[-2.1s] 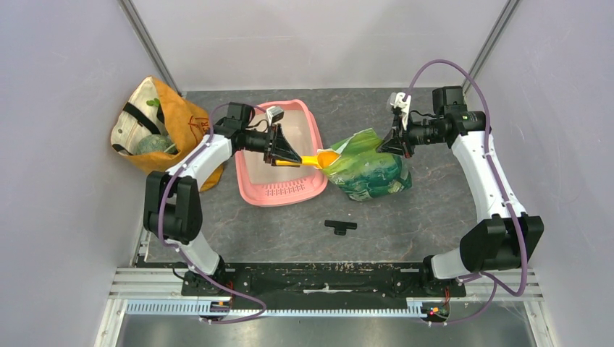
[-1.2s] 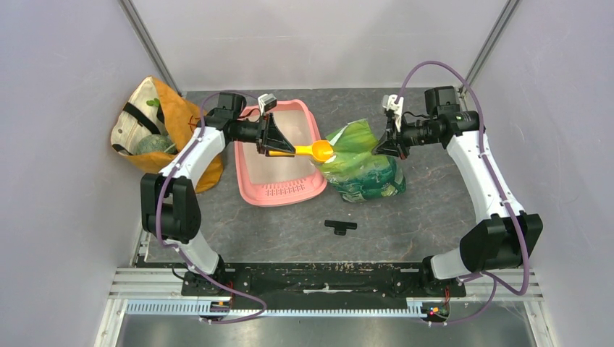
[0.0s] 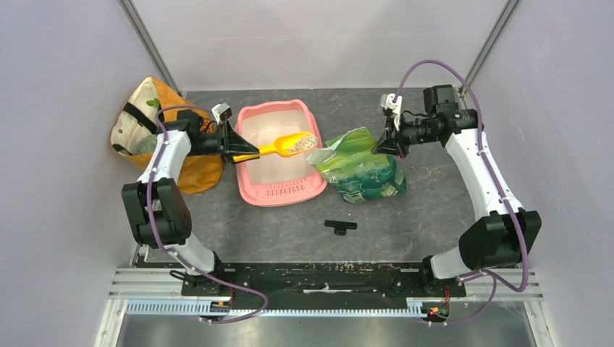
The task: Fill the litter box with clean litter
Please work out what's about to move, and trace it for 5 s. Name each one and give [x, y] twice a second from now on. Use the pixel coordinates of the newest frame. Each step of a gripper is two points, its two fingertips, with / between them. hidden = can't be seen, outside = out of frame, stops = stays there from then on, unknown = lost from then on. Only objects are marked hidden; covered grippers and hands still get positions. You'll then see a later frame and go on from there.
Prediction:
yellow plastic scoop: [276, 147] [269, 150] [265, 150] [274, 139] [299, 157] [321, 166] [339, 173] [347, 177] [353, 179] [359, 179] [359, 176]
green litter bag: [360, 167] [360, 167] [360, 167] [360, 168] [363, 170] [369, 170] [373, 172] stops
robot's left gripper: [259, 155]/[258, 151] [248, 160]/[250, 157] [253, 155]/[258, 156] [259, 142]/[264, 145] [280, 155]/[283, 158] [306, 162]/[310, 163] [326, 173]/[331, 172] [336, 176]/[341, 175] [343, 179]/[347, 177] [349, 182]/[353, 180] [351, 180]/[354, 178]

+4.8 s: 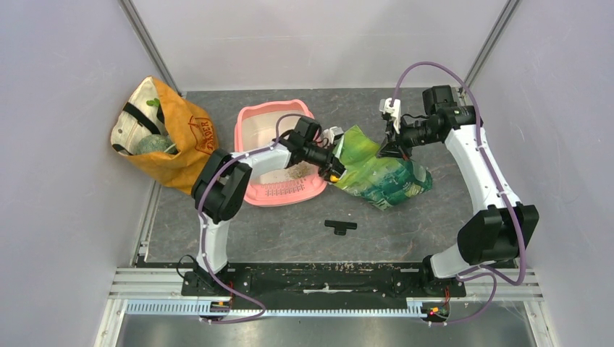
yellow plastic scoop: [363, 179] [352, 170] [327, 157] [312, 156] [296, 154] [283, 152] [266, 148] [255, 154] [251, 154] [263, 153] [280, 153]
green litter bag: [381, 171] [370, 168] [362, 161] stops
robot's left gripper: [352, 184]/[355, 181] [341, 168]/[343, 165] [311, 161]/[313, 158] [296, 161]/[297, 158] [279, 159]/[280, 156] [266, 158]/[265, 155] [249, 156]/[249, 152] [242, 158]/[246, 156] [243, 156]/[248, 157] [249, 156]/[254, 157] [261, 148]/[264, 150]

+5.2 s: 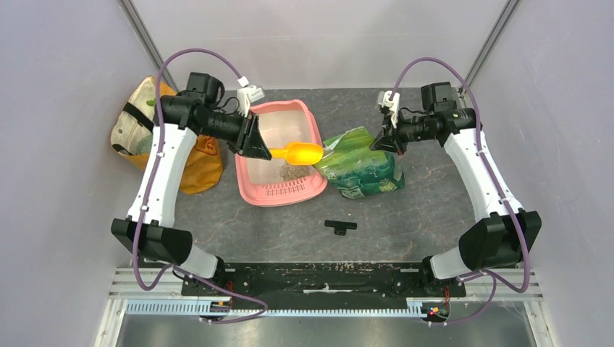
yellow plastic scoop: [288, 153] [296, 156] [295, 148] [299, 154] [312, 165] [325, 170] [336, 175] [346, 177] [353, 177] [362, 176] [374, 175]
green litter bag: [360, 164] [365, 166] [366, 169] [367, 170] [369, 171] [370, 172] [370, 174] [371, 171] [372, 169] [379, 168] [391, 166]
robot's left gripper: [268, 154]/[271, 157] [278, 153]/[281, 155] [272, 147]/[275, 150] [272, 147]/[275, 151] [299, 157]/[302, 160] [315, 171]/[320, 170] [326, 174]/[330, 171] [336, 176]/[341, 173] [343, 179]/[348, 176] [351, 179]/[355, 176] [367, 178]/[369, 174]
robot's right gripper: [371, 146]/[371, 146] [375, 150]/[375, 150] [377, 152]/[377, 152] [377, 154]/[377, 154] [377, 155]/[377, 155] [378, 156]/[378, 156] [378, 158]/[378, 158] [376, 153]/[376, 153] stops

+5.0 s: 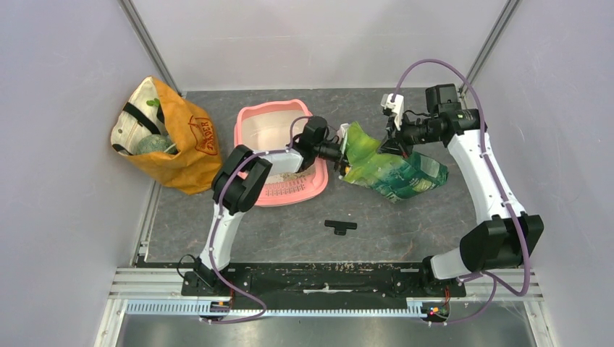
yellow plastic scoop: [375, 174] [371, 170] [355, 164] [335, 159] [319, 157] [306, 154] [296, 152] [285, 151] [275, 147] [264, 141] [259, 138]
green litter bag: [391, 166] [386, 161] [370, 161] [366, 160] [362, 161] [358, 162] [353, 159] [350, 156] stops
robot's left gripper: [369, 175]/[371, 171] [367, 169]/[368, 165] [343, 164]/[345, 161] [321, 164]/[322, 161] [306, 159]/[306, 156] [292, 159]/[291, 156] [282, 159]/[281, 155] [269, 159]/[268, 155] [257, 155]/[255, 151] [246, 149]/[245, 146] [245, 148]/[244, 144]
robot's right gripper: [376, 150]/[376, 150] [379, 146]/[379, 146] [376, 145]/[376, 145] [371, 143]/[371, 143] [369, 143]/[369, 143] [365, 145]/[365, 145] [360, 143]/[360, 143] [356, 138]/[356, 138] stops

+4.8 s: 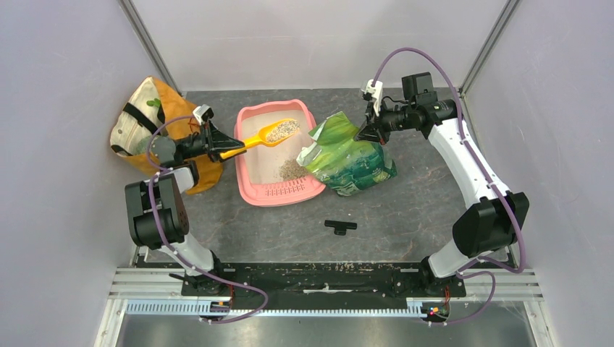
yellow plastic scoop: [260, 139] [256, 135] [253, 129] [244, 112] [243, 113] [243, 137] [250, 155] [251, 151] [247, 149] [254, 149] [257, 152]
green litter bag: [347, 156] [347, 156] [347, 156] [347, 157] [348, 158] [348, 158] [349, 158] [371, 138] [398, 117] [412, 126] [413, 134]
robot's left gripper: [245, 148]/[244, 144] [241, 144]/[240, 140] [239, 138]/[237, 134] [229, 122]/[228, 119] [224, 110]/[222, 105] [231, 148]/[232, 144] [242, 160]/[246, 159] [246, 159]/[252, 161] [243, 155]/[249, 157] [250, 154]/[256, 156] [246, 159]/[251, 160]
robot's right gripper: [355, 137]/[355, 137] [355, 137]/[355, 137] [355, 137]/[355, 137] [354, 138]/[354, 138] [353, 139]/[353, 139] [354, 139]/[354, 139] [355, 139]/[355, 139] [377, 126]/[377, 126] [411, 97]/[411, 97] [430, 119]/[430, 119] [429, 129]/[429, 129]

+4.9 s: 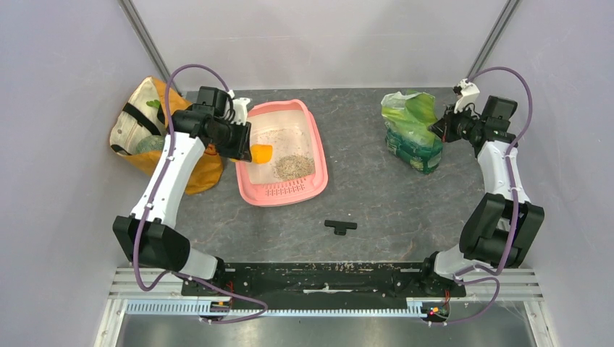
yellow plastic scoop: [251, 154] [297, 139] [340, 150] [349, 159] stops
green litter bag: [413, 132] [413, 143] [413, 148] [405, 164] [396, 176] [399, 177] [390, 180] [387, 182] stops
robot's left gripper: [245, 158]/[251, 159] [285, 145]/[290, 148] [331, 154]/[336, 156] [333, 152]/[350, 161] [339, 152]/[346, 173] [362, 159]/[365, 180] [360, 167]/[360, 167] [359, 169]/[359, 169] [358, 168]/[358, 168] [359, 166]/[358, 168] [355, 160]/[355, 178]
robot's right gripper: [431, 128]/[431, 128] [429, 136]/[429, 136] [426, 143]/[426, 143] [421, 156]/[421, 156] [415, 166]/[415, 166] [414, 166]/[414, 166] [417, 161]/[421, 149] [413, 147]/[421, 131] [407, 130]/[415, 119] [395, 165]/[405, 151] [398, 177]/[405, 163]

